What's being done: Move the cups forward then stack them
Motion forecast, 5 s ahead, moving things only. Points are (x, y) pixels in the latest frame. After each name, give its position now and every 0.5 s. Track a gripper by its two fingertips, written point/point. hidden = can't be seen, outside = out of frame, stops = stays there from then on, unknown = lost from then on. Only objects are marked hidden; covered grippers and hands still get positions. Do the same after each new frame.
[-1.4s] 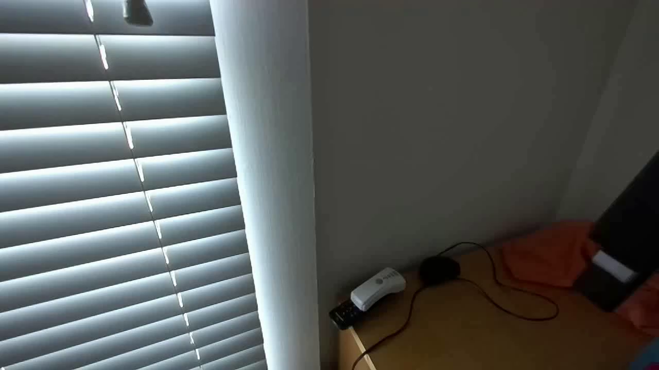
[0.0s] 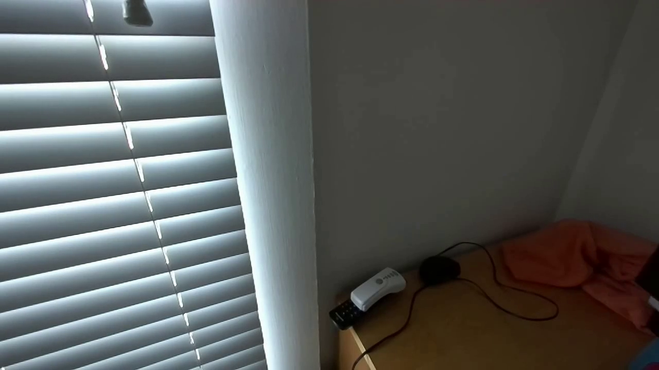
black two-finger gripper: (653, 331)/(658, 321) outside outside outside (651, 369)/(658, 369) (632, 369)/(658, 369) (621, 369)/(658, 369) (609, 369)/(658, 369) (582, 365)/(634, 369) (547, 357)/(597, 369) (524, 350)/(581, 369)

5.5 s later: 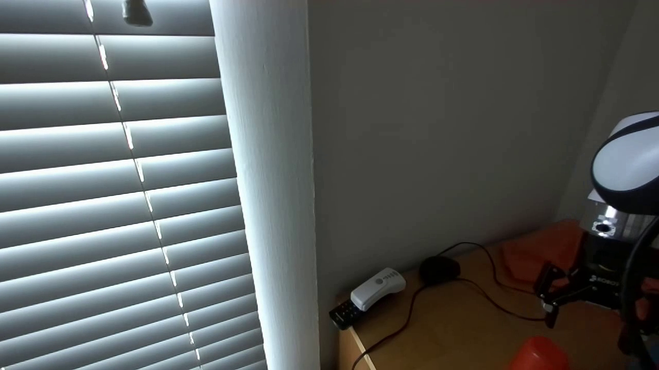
magenta plastic cup: hidden hidden hidden hidden hidden hidden (593, 356) (580, 348) (567, 343) stops
black two-finger gripper: (550, 326)/(624, 349) (615, 338)/(658, 357) (651, 360)/(658, 369) (654, 362)/(658, 369) (657, 365)/(658, 369) (646, 361)/(655, 368) (625, 344)/(637, 360) (602, 331)/(615, 350) (589, 326)/(603, 345) (590, 329)/(606, 350) (586, 328)/(617, 352)

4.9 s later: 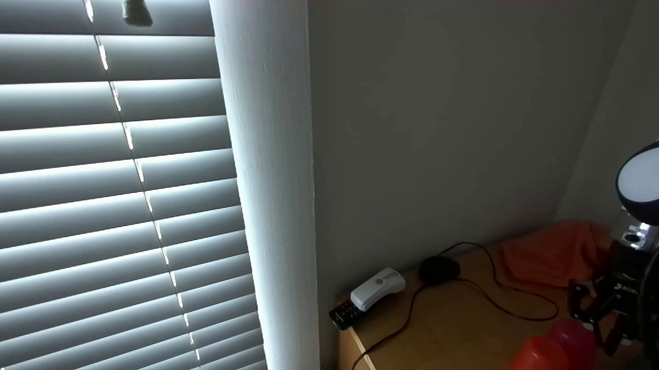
magenta plastic cup: (568, 346) (554, 342) (547, 340) stops
black two-finger gripper: (588, 330)/(609, 354) (582, 322)/(639, 348) (606, 319)/(656, 345) (638, 322)/(658, 344) (645, 327)/(658, 342) (646, 340)/(658, 344) (648, 350)/(658, 346) (649, 355)/(658, 349) (652, 361)/(658, 354) (656, 366)/(658, 358) (653, 359)/(658, 349)

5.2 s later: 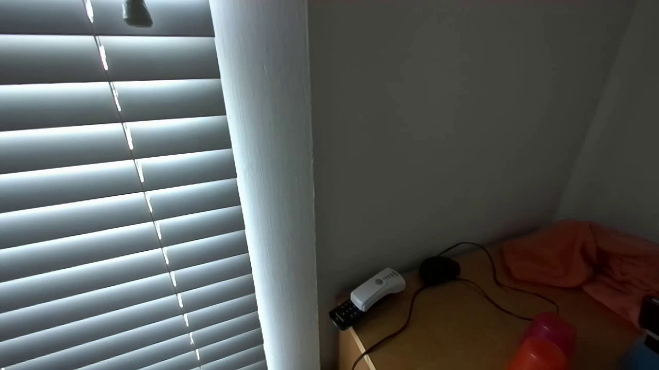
blue plastic cup: (653, 356) (647, 336) (641, 325) (618, 316) (587, 314) (573, 318) (566, 320) (560, 322) stops
black two-finger gripper: (651, 354)/(658, 343) (647, 324)/(658, 315) (642, 309)/(658, 300) (614, 303)/(638, 293) (584, 302)/(608, 292) (570, 308)/(592, 297) (563, 310)/(584, 298) (555, 311)/(576, 298) (554, 311)/(575, 297) (550, 317)/(574, 292) (571, 295)/(595, 273)

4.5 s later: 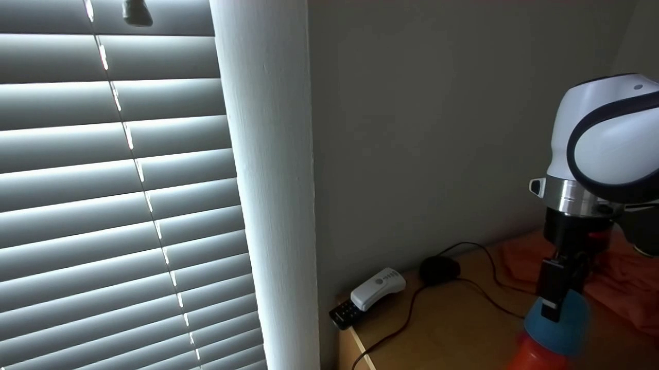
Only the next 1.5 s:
black two-finger gripper: (550, 318)/(574, 292) (573, 293)/(596, 272) (596, 269)/(618, 251) (618, 246)/(639, 232)

